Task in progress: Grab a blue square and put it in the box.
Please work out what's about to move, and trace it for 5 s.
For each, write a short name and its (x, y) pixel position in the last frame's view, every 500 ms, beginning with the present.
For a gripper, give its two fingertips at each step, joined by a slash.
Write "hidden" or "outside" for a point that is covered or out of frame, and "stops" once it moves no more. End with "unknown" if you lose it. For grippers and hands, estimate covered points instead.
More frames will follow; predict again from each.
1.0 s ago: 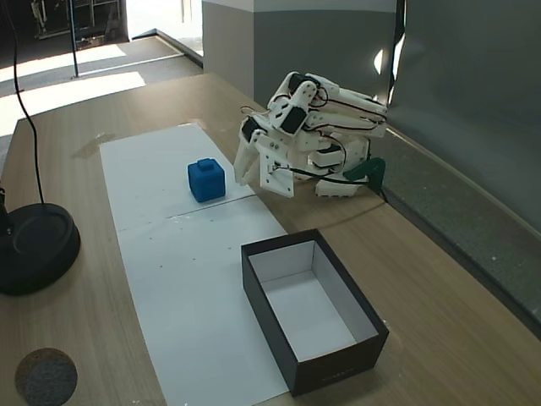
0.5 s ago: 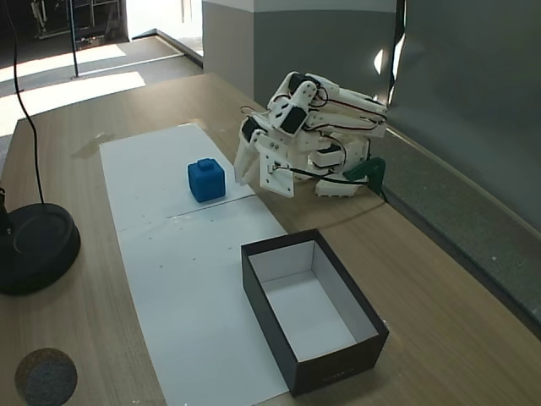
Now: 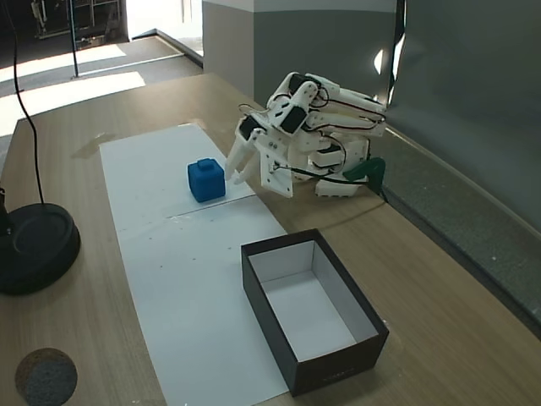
blue cube: (206, 180) (206, 180) (206, 180) (206, 180) (191, 160) (230, 171) (305, 201) (310, 263) (305, 290) stops
gripper: (235, 183)/(231, 181) (223, 158)/(199, 144) (224, 162)/(193, 162) (222, 174)/(191, 177) (214, 175)/(197, 177) (239, 113)/(227, 106) (309, 196)/(311, 199) (316, 254)/(318, 265) (315, 238)/(317, 249) (227, 59)/(226, 59) (234, 78)/(234, 78)

